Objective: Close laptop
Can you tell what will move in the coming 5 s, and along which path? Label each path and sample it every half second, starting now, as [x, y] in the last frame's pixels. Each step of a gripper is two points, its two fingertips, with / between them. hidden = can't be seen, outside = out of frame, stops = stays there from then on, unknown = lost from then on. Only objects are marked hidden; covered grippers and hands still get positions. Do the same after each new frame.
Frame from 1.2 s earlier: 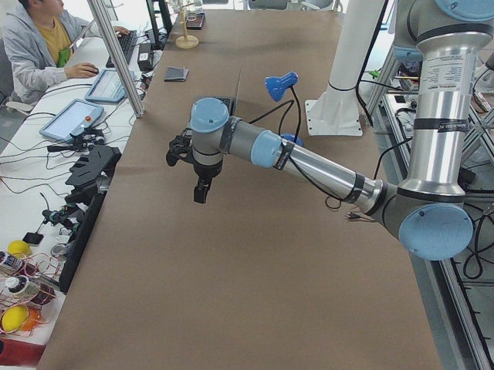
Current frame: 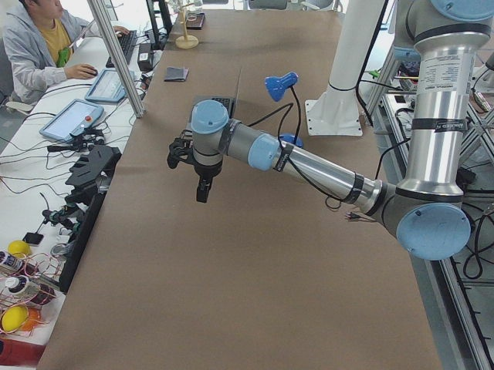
left gripper: [201, 202]/[202, 200] [207, 192]/[208, 189] [212, 181]/[213, 179] [222, 165]/[222, 163] [238, 139]/[238, 137] [253, 115]/[253, 113] [257, 111]/[257, 109] [250, 109]/[250, 107] [240, 109]/[240, 107] [224, 109]/[224, 108] [209, 110]/[209, 108]
right gripper: outside outside outside outside outside [260, 41]/[260, 39] [261, 51]/[261, 49] [254, 58]/[254, 57] [247, 62]/[247, 60] [232, 65]/[232, 63] [217, 68]/[217, 66]

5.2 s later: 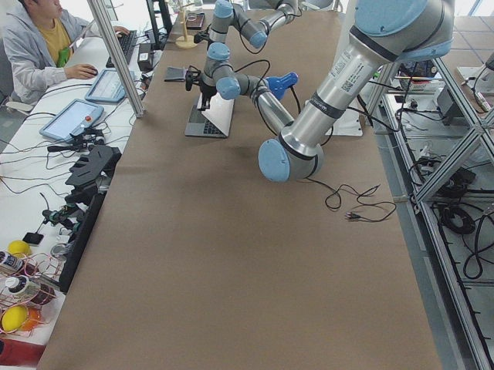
left gripper: [202, 110]/[203, 109] [199, 112]/[200, 111] [196, 114]/[197, 113] [194, 121]/[195, 119] [203, 165]/[204, 163] [211, 210]/[213, 207] [221, 242]/[223, 239] [232, 269]/[232, 266] [230, 272]/[231, 268] [229, 274]/[230, 271] [228, 276]/[228, 273]

